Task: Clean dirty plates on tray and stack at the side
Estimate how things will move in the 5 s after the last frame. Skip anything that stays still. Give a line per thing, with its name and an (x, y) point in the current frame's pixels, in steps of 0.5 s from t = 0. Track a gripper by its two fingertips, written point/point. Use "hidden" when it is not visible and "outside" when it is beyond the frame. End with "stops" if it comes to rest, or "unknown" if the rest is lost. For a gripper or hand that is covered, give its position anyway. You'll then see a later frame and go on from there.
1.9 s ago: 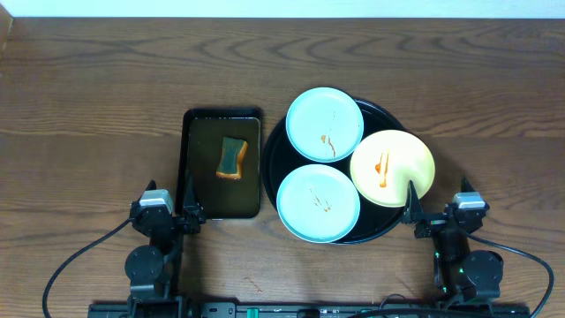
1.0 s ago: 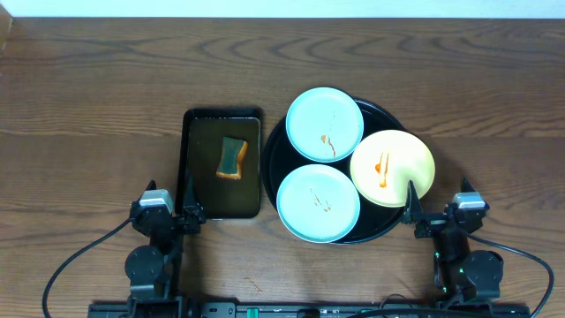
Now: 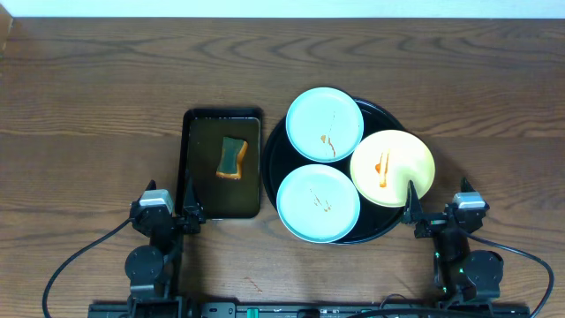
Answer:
robot's left gripper: (155, 183)/(190, 180) (155, 183)/(190, 180) (155, 183)/(190, 180) (155, 184)/(189, 180) (153, 191)/(188, 184) (162, 183)/(197, 175) (165, 184)/(200, 175) (180, 141)/(212, 137) (216, 152)/(243, 153) (225, 159)/(237, 159) (228, 159)/(235, 160)
robot's right gripper: (410, 182)/(458, 179) (410, 182)/(458, 179) (410, 182)/(458, 179) (410, 182)/(458, 180) (410, 187)/(456, 188) (411, 180)/(458, 185) (404, 173)/(449, 177) stops

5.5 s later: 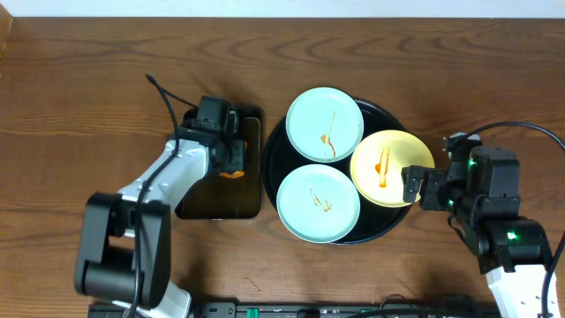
green and orange sponge: (233, 159) (230, 154) (230, 163) (229, 158) (224, 143) (222, 131) (221, 115) (220, 105) stops
robot's left gripper: (230, 160)/(231, 160) (224, 151)/(225, 151) (227, 167)/(228, 167) (224, 154)/(225, 154) (220, 143)/(221, 143) (217, 138)/(219, 138) (218, 115)/(219, 115) (215, 105)/(217, 105) stops
robot's right gripper: (403, 171)/(448, 175) (403, 171)/(448, 175) (403, 170)/(448, 175) (403, 170)/(449, 175) (412, 174)/(453, 183) (413, 174)/(432, 180) (421, 176)/(422, 177) stops

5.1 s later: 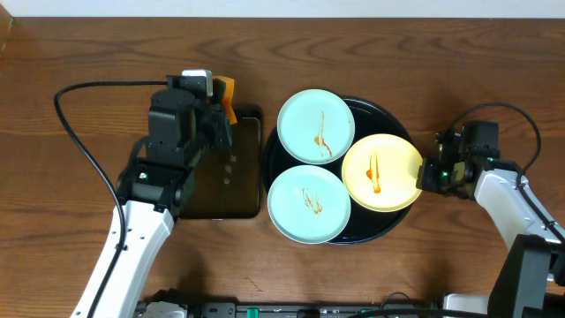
green and orange sponge: (220, 101) (220, 101) (221, 103) (226, 142) (233, 157) (255, 148) (337, 146) (381, 177) (377, 163) (370, 181) (367, 189)
yellow plate: (382, 172) (382, 172) (382, 172) (382, 173) (382, 173) (382, 174) (381, 175) (381, 177) (381, 179) (382, 184) (382, 186)
robot's left gripper: (215, 106)/(217, 106) (215, 106)/(217, 106) (217, 108)/(218, 108) (224, 157)/(225, 157) (224, 159)/(226, 158) (247, 145)/(249, 145) (344, 141)/(345, 141) (388, 191)/(390, 192) (374, 161)/(375, 161) (368, 180)/(370, 181) (371, 186)/(372, 187)

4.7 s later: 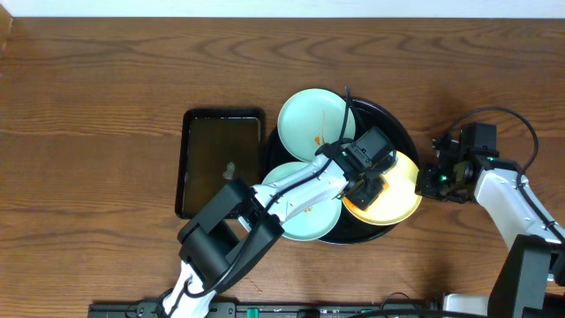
green and orange sponge: (366, 192) (369, 184) (374, 173) (364, 180) (305, 135) (241, 122) (229, 124) stops
yellow plate: (382, 186) (382, 185) (381, 183) (380, 184) (380, 182) (392, 172) (413, 154) (418, 147) (423, 141) (468, 157) (488, 170)
robot's left gripper: (365, 193)/(366, 194) (379, 171)/(380, 172) (373, 162)/(374, 163) (357, 177)/(358, 178) (292, 132)/(293, 132) (228, 123)/(230, 123) (223, 124)/(224, 124) stops
robot's right gripper: (419, 185)/(419, 185) (419, 186)/(419, 186) (419, 186)/(419, 186) (418, 186)/(418, 186) (418, 186)/(420, 187) (426, 176)/(426, 176) (454, 154)/(454, 154) (426, 122)/(426, 122) (440, 131)/(440, 131) (524, 171)/(524, 171) (482, 160)/(501, 177)

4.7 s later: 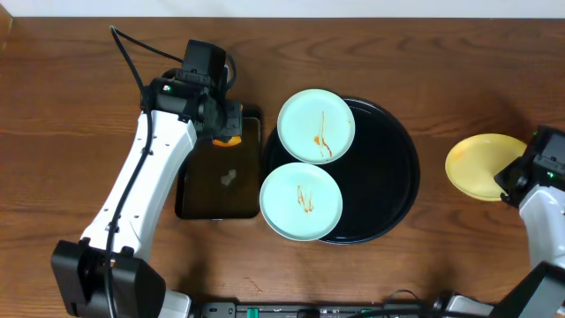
green and orange sponge: (229, 125) (229, 125) (230, 126) (231, 127) (255, 138) (313, 165) (371, 193) (358, 185) (322, 170) (271, 150) (230, 142)
light blue plate with thin streaks: (301, 201) (301, 201) (312, 199) (322, 196) (333, 194) (344, 195) (355, 195) (355, 195) (355, 195) (355, 194) (358, 186)
robot's left gripper: (222, 126)/(224, 125) (222, 126)/(224, 125) (222, 126)/(224, 126) (222, 126)/(224, 126) (244, 129)/(245, 129) (333, 168)/(335, 168) (368, 194)/(369, 194) (358, 191)/(360, 192) (327, 179)/(328, 179) (261, 149)/(263, 149) (221, 141)/(223, 141)
robot's right gripper: (529, 189)/(529, 189) (413, 168)/(432, 179) (336, 218)/(349, 220) (333, 221)/(333, 221) (391, 192)/(391, 192) (393, 205)/(393, 205) (393, 205)/(393, 205) (393, 206)/(393, 206) (392, 207)/(392, 207) (392, 204)/(392, 204) (394, 183)/(394, 183)

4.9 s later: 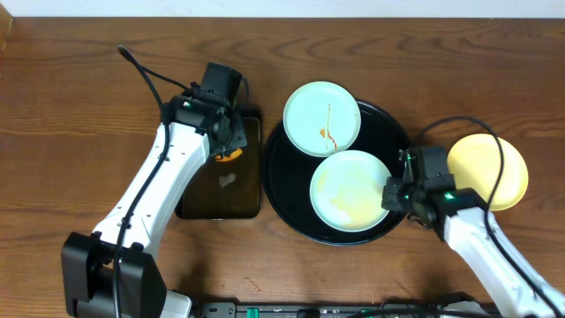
light blue plate with thin streaks: (351, 191) (384, 165) (423, 174) (423, 174) (424, 174) (419, 170) (414, 156) (407, 159) (400, 166) (396, 164) (393, 158)
robot's right gripper: (390, 193)/(390, 193) (426, 158)/(426, 158) (436, 145)/(436, 145) (427, 176)/(442, 179) (449, 199)/(470, 216) (444, 197)/(446, 200) (445, 185)/(445, 185) (442, 147)/(442, 147) (422, 135)/(422, 135) (428, 166)/(445, 171) (427, 168)/(435, 172)

